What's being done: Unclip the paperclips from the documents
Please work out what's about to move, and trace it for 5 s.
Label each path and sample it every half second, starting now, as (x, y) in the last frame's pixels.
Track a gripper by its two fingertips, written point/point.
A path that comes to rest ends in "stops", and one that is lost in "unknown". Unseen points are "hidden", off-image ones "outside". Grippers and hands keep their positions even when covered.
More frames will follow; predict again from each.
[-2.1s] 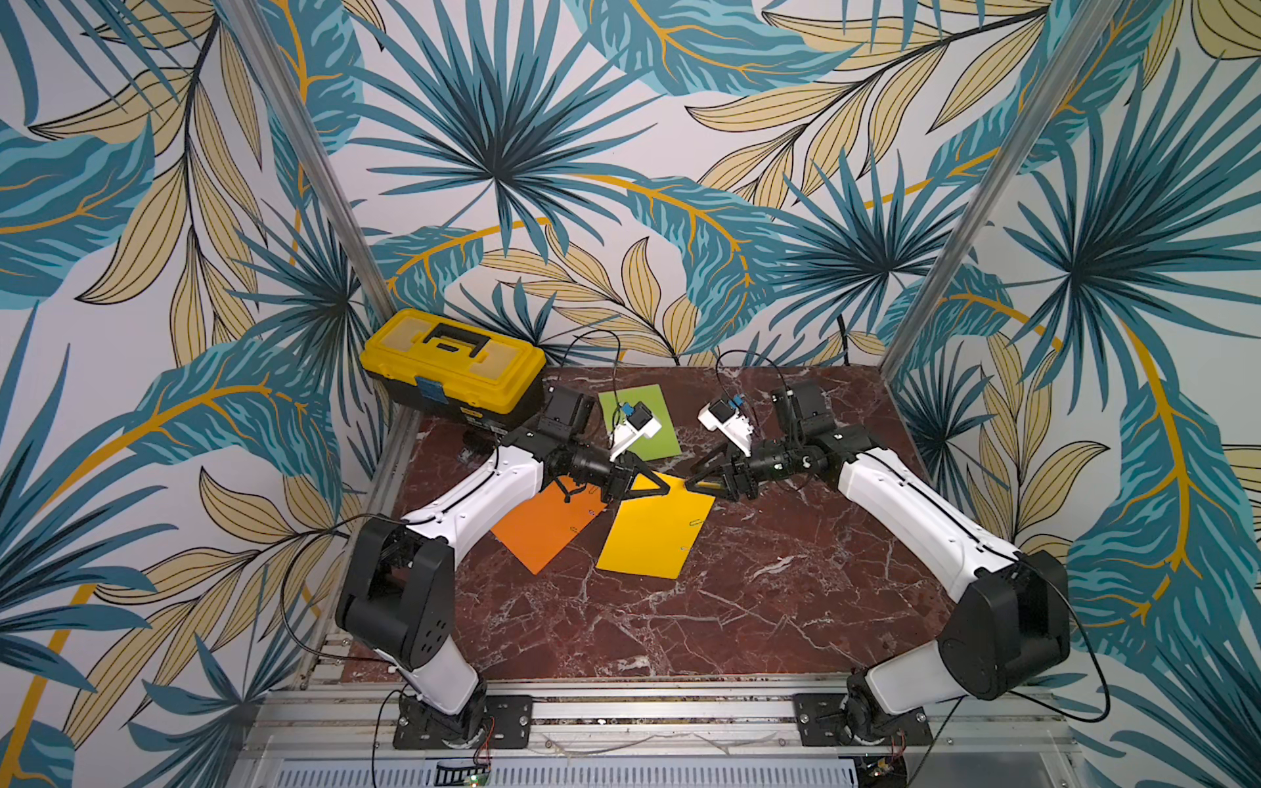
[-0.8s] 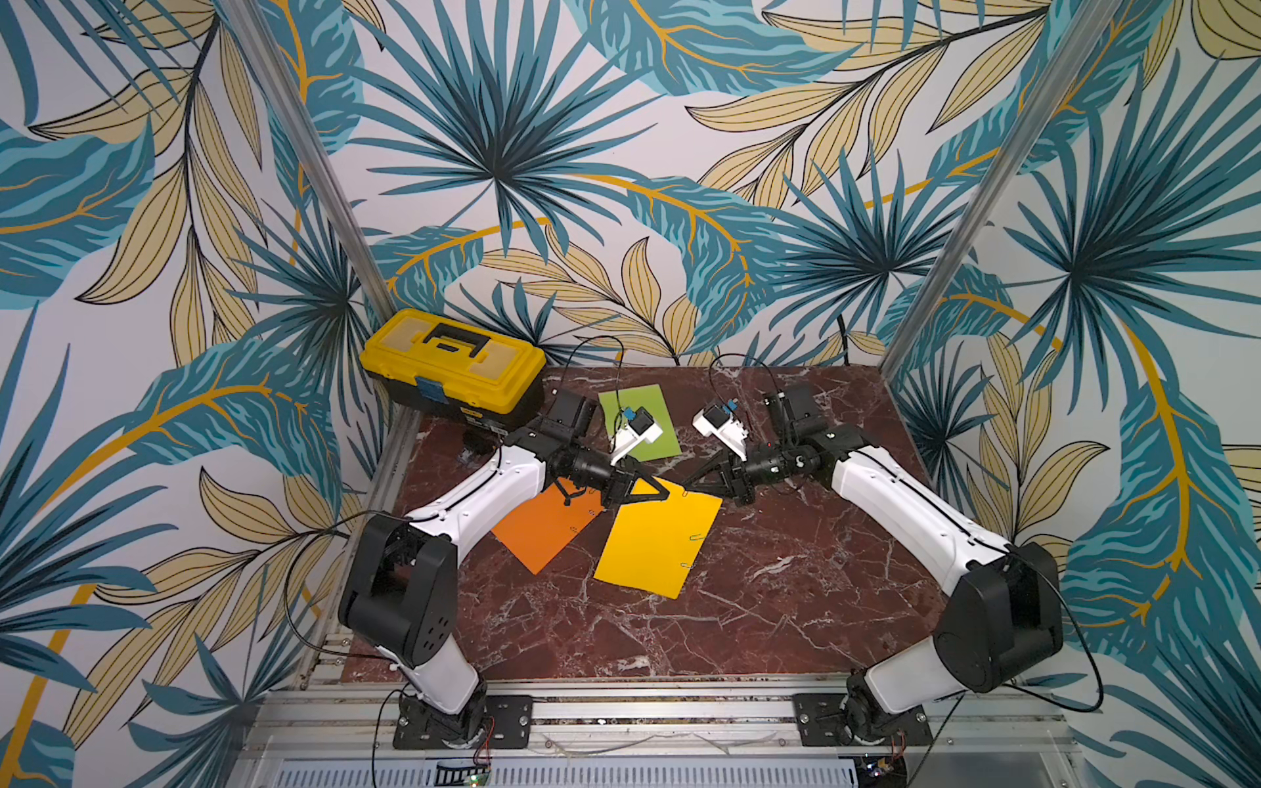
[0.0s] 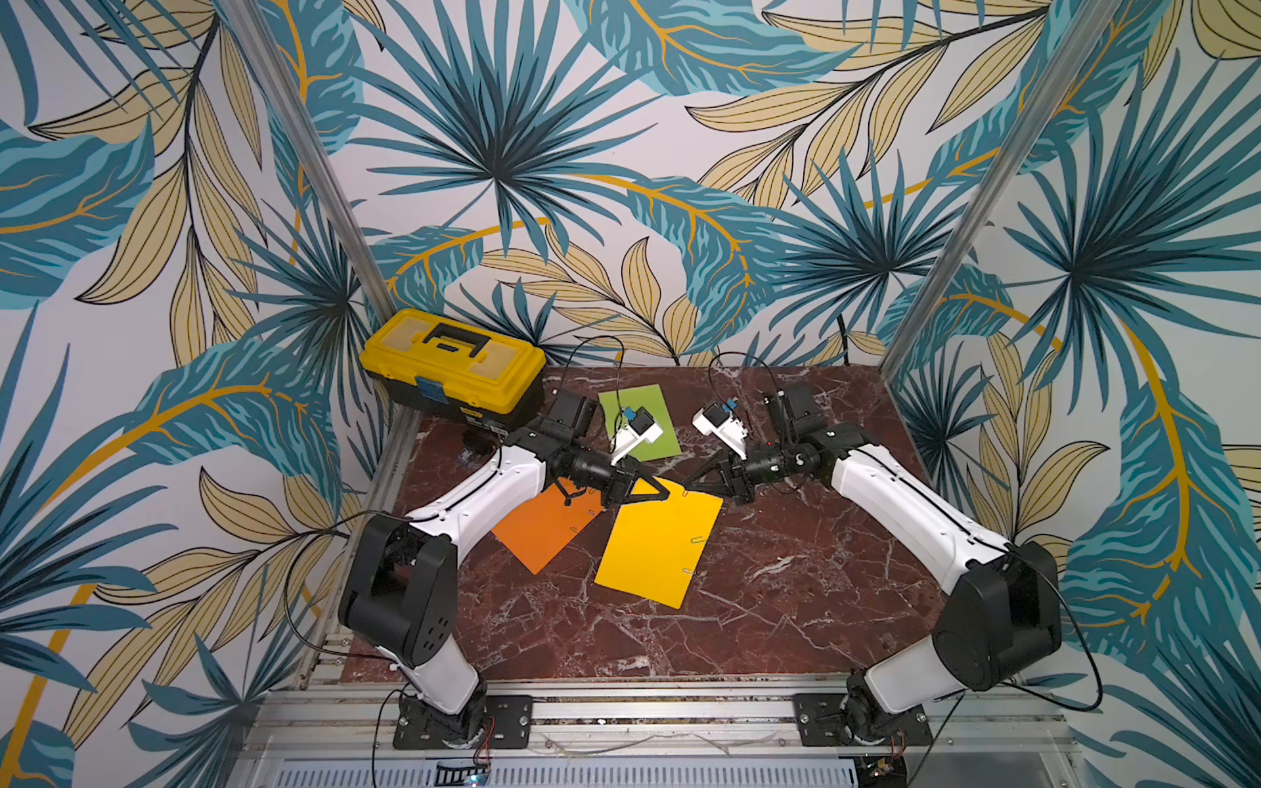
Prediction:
yellow paper document: (660, 540) (658, 538) (655, 532) (654, 525) (654, 526) (654, 526) (654, 526) (655, 524) (658, 513) (662, 501) (670, 489)
small paperclip: (686, 491) (688, 485) (696, 471) (710, 458) (728, 467) (736, 481) stops
small paperclip: (696, 540) (694, 540) (690, 534) (688, 528) (688, 529) (688, 530) (688, 530) (688, 528) (692, 516) (697, 503) (705, 489)
small paperclip: (686, 571) (682, 569) (677, 560) (674, 550) (674, 552) (674, 554) (674, 554) (675, 552) (680, 540) (686, 527) (696, 516)
robot's left gripper: (667, 495)/(667, 495) (667, 498)/(667, 498) (667, 499)/(667, 499) (666, 499)/(666, 499) (666, 499)/(666, 499) (666, 499)/(666, 499) (666, 499)/(666, 499) (666, 499)/(666, 499) (665, 486)/(665, 486) (669, 467)/(669, 467) (675, 456)/(675, 456)
robot's right gripper: (686, 485)/(686, 485) (688, 480)/(688, 480) (692, 469)/(692, 469) (713, 451)/(713, 451) (730, 467)/(730, 467) (737, 482)/(737, 482) (738, 487)/(740, 487) (735, 486)/(745, 487) (734, 484)/(746, 484) (726, 483)/(737, 476) (715, 480)/(723, 468)

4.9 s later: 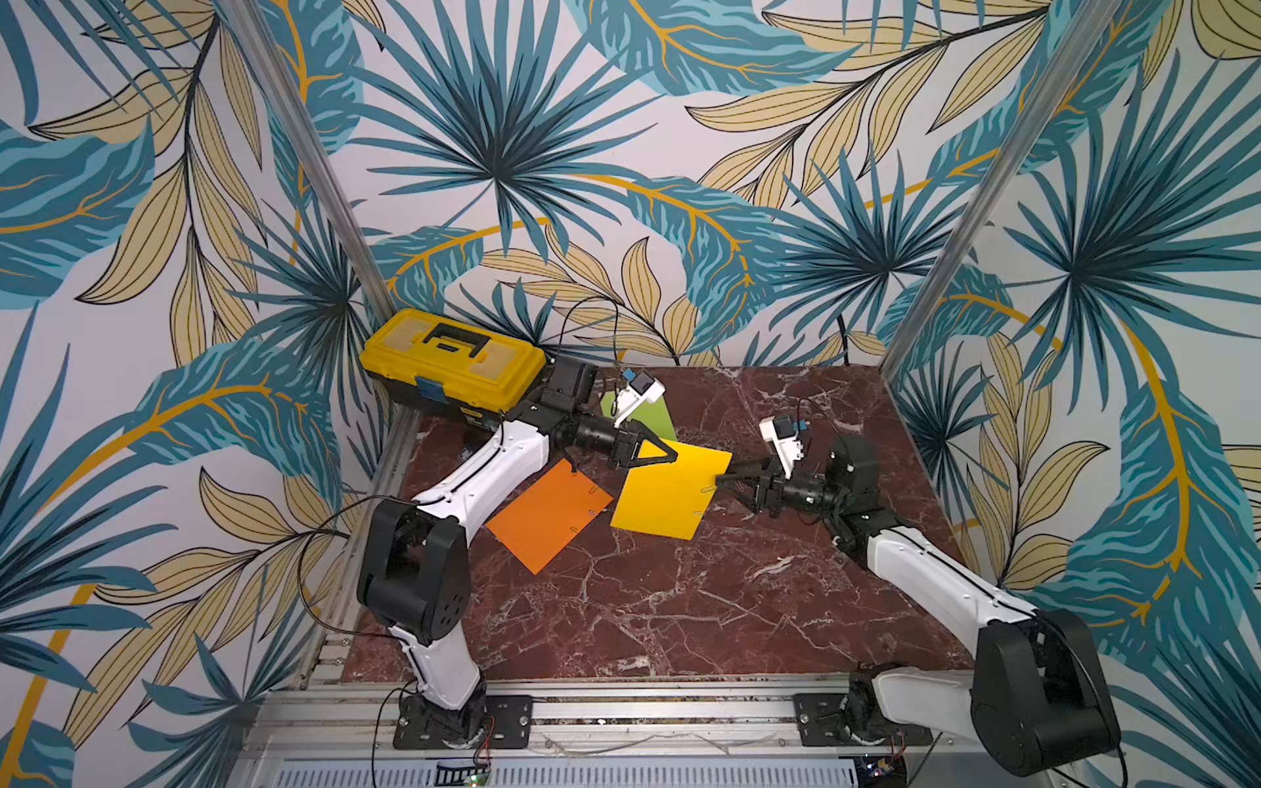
robot's right gripper: (719, 480)/(726, 468) (696, 473)/(698, 468) (695, 472)/(695, 472) (703, 459)/(703, 459) (703, 455)/(704, 455) (704, 470)/(712, 458) (706, 479)/(712, 467) (706, 479)/(711, 470) stops

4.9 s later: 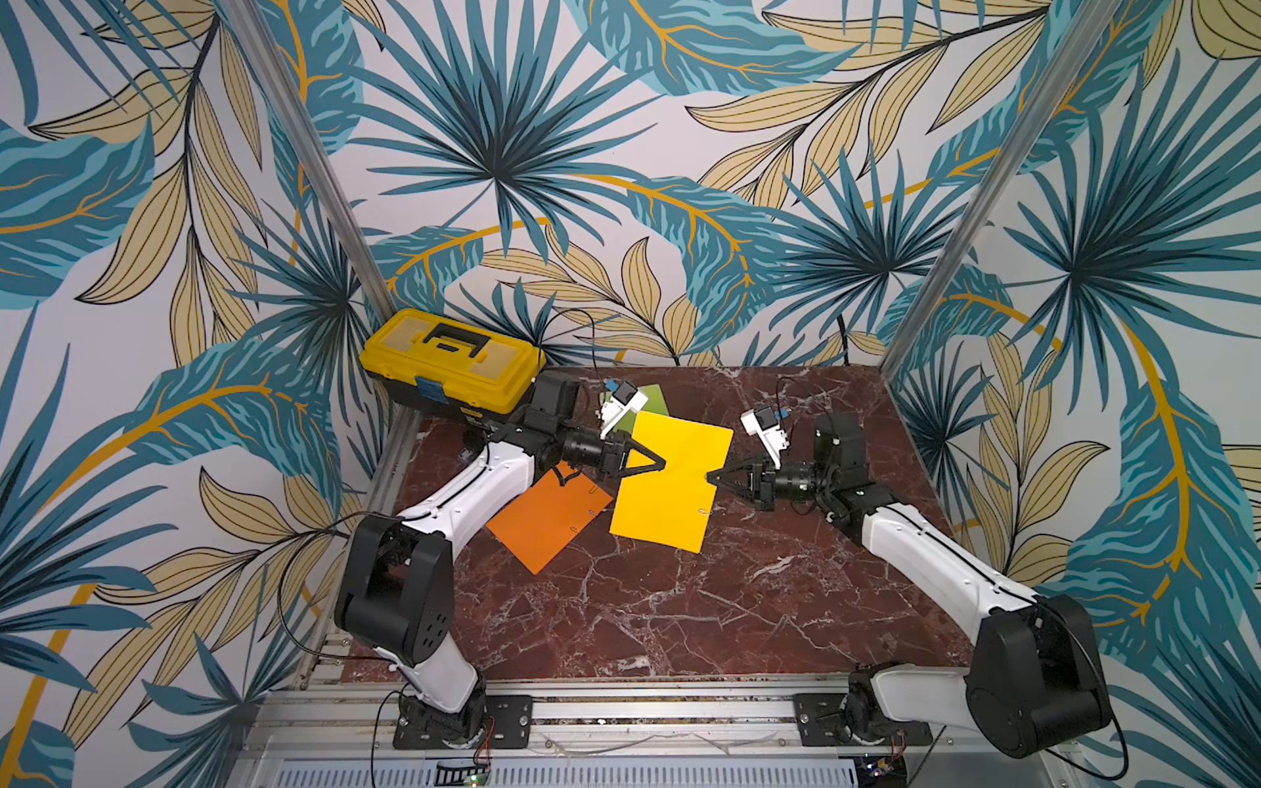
small paperclip: (709, 477) (711, 477) (711, 477) (712, 477) (713, 477) (713, 477) (716, 475) (721, 473) (722, 477) (725, 489) (728, 507)
robot's right gripper: (709, 477)/(709, 477) (710, 478)/(710, 478) (710, 478)/(710, 478) (712, 478)/(712, 478) (712, 477)/(712, 477) (712, 477)/(712, 477) (713, 477)/(713, 477) (719, 472)/(719, 472) (719, 473)/(720, 473) (727, 487)/(727, 487) (729, 507)/(729, 507)

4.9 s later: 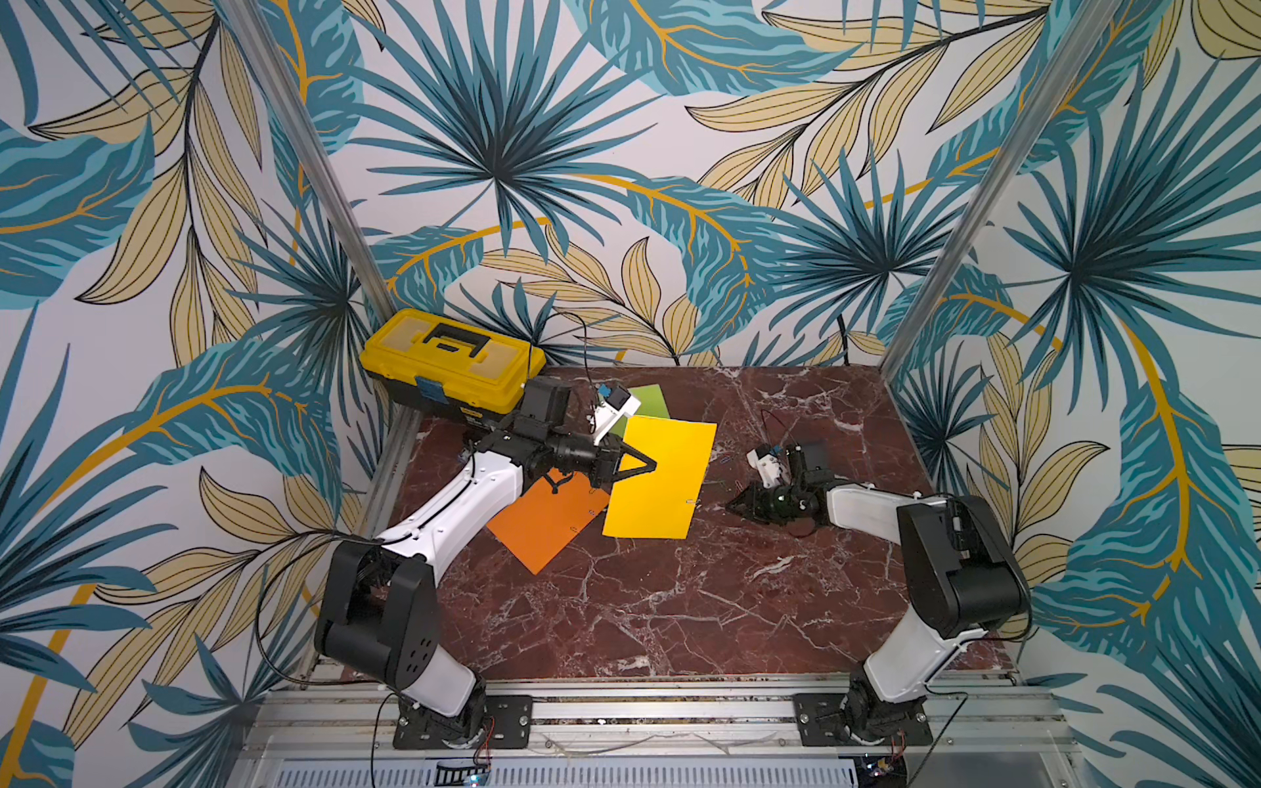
yellow paper document: (660, 477) (658, 475) (658, 475) (658, 475) (665, 476) (673, 479) (682, 481) (687, 471) (694, 457) stops
small paperclip: (690, 504) (688, 503) (688, 502) (688, 502) (696, 505) (705, 509) (715, 512) (718, 502) (723, 490) stops
robot's right gripper: (727, 507)/(728, 507) (731, 507)/(734, 508) (733, 506)/(740, 508) (733, 496)/(742, 498) (717, 491)/(724, 479) (705, 489)/(710, 476) (704, 479)/(704, 479) (705, 473)/(705, 473) (713, 456)/(713, 456) stops

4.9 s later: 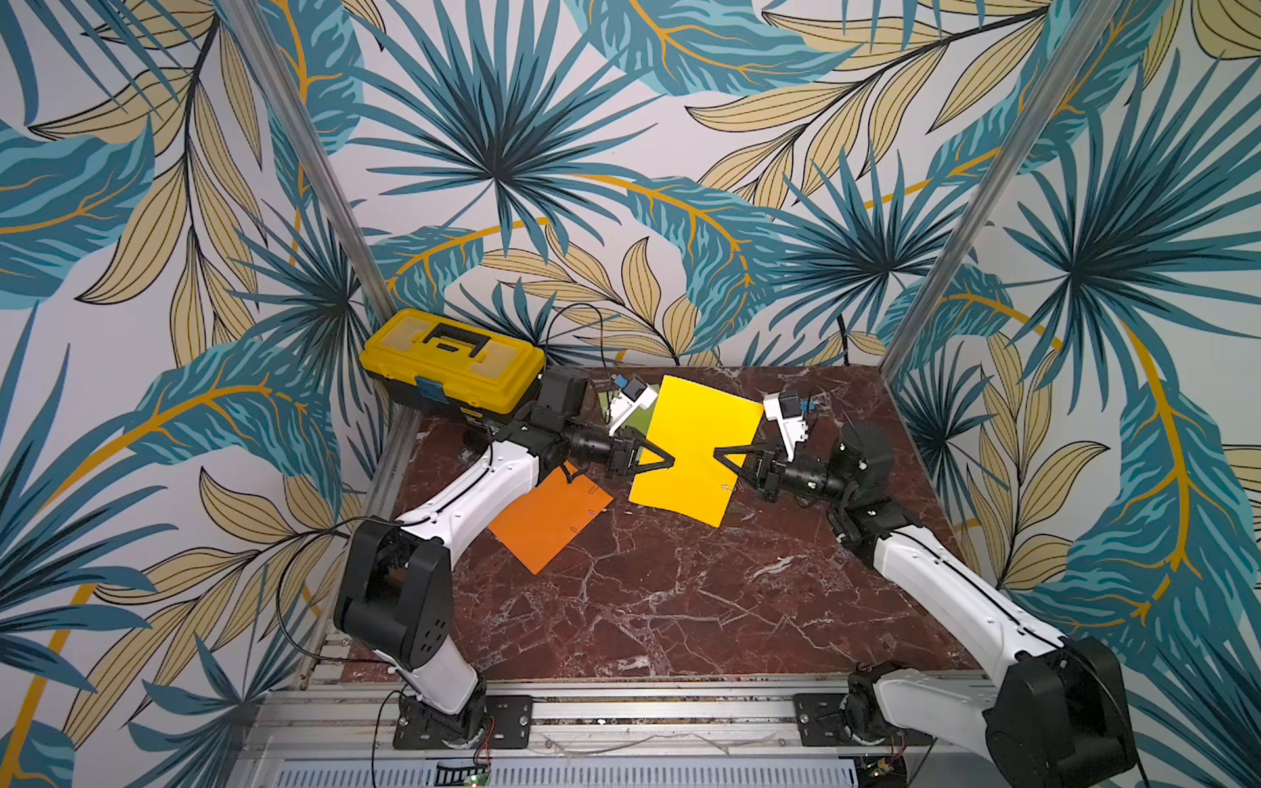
robot's right gripper: (717, 452)/(717, 452) (715, 459)/(720, 450) (713, 473)/(719, 463) stops

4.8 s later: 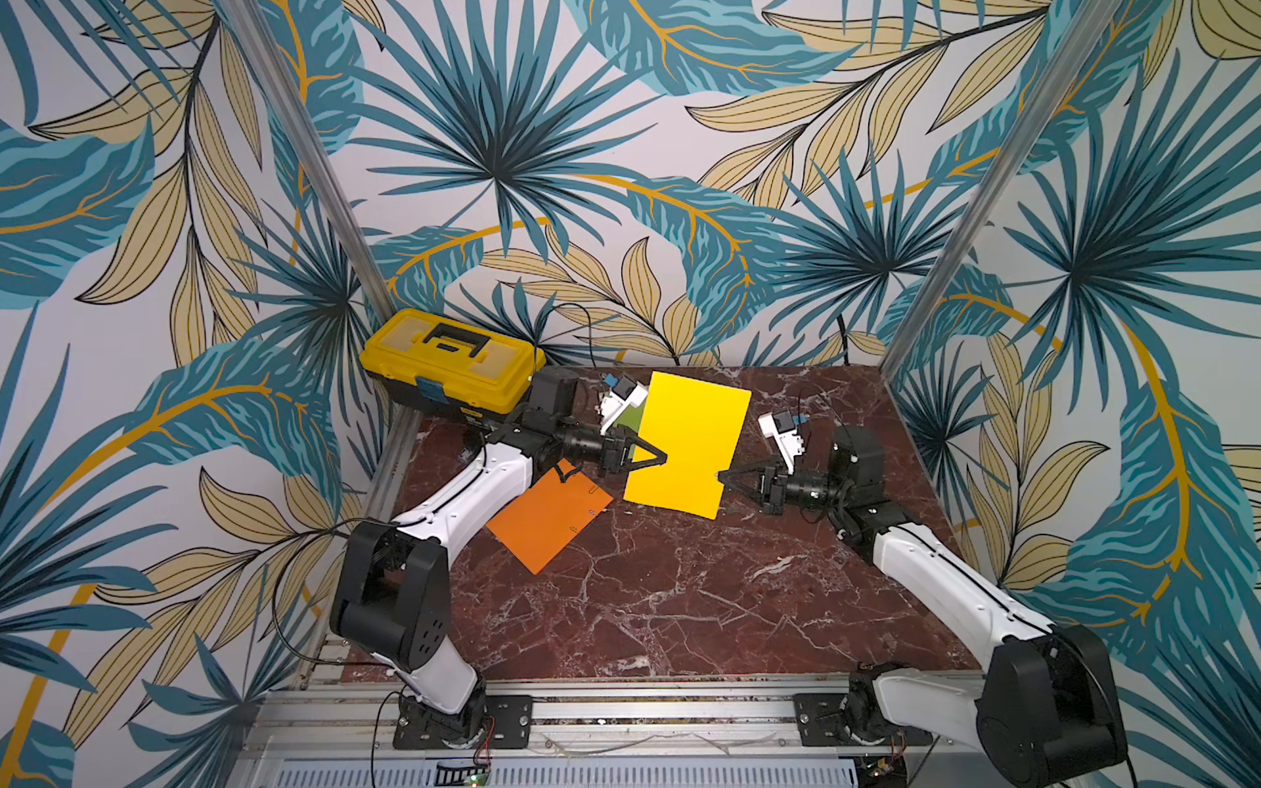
yellow paper document: (688, 445) (688, 445) (688, 445) (688, 445) (682, 439) (676, 433) (675, 433) (674, 433) (672, 433) (668, 430) (659, 421)
small paperclip: (721, 477) (721, 477) (721, 477) (723, 477) (725, 473) (731, 476) (735, 491) (742, 510) (744, 520) stops
robot's left gripper: (663, 457)/(663, 457) (663, 458)/(663, 458) (663, 457)/(663, 458) (663, 457)/(663, 458) (656, 451)/(656, 451) (655, 451)/(655, 451) (655, 450)/(655, 450) (654, 451)/(654, 451) (653, 449)/(653, 449) (652, 448)/(652, 448) (646, 435)/(646, 435)
robot's right gripper: (721, 476)/(721, 476) (722, 475)/(722, 475) (723, 475)/(723, 475) (723, 475)/(723, 475) (730, 472)/(730, 471) (731, 471)/(732, 471) (737, 489)/(738, 489) (743, 512)/(744, 512) (745, 522)/(746, 522) (746, 519)/(753, 523) (748, 497)/(762, 502)

